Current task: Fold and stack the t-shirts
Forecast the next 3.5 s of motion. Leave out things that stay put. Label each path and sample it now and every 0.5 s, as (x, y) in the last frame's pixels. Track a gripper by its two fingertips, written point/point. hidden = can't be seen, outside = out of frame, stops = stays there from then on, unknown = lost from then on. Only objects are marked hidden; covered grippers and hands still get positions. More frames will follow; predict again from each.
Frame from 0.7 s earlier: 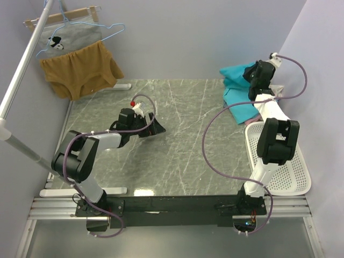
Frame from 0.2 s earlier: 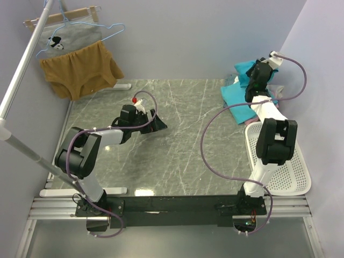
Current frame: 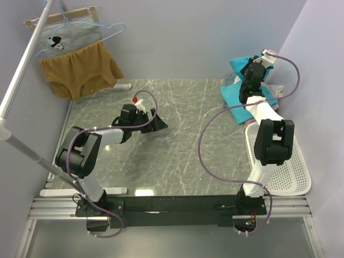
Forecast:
teal t-shirt: (248, 92) (247, 95) (247, 98) (246, 96) (248, 96) (247, 98) stops
robot's left gripper: (156, 129)/(167, 126) (157, 129)/(168, 126) (157, 132)/(168, 129) (157, 133)/(168, 131) (158, 133)/(168, 131) (159, 135)/(169, 132) (160, 135)/(170, 133) (160, 138)/(170, 135)
robot's right gripper: (251, 62)/(251, 62) (252, 65)/(252, 65) (232, 86)/(232, 86) (245, 79)/(245, 79) (255, 73)/(255, 73) (234, 93)/(248, 102) (244, 76)/(257, 88) (238, 97)/(249, 108)

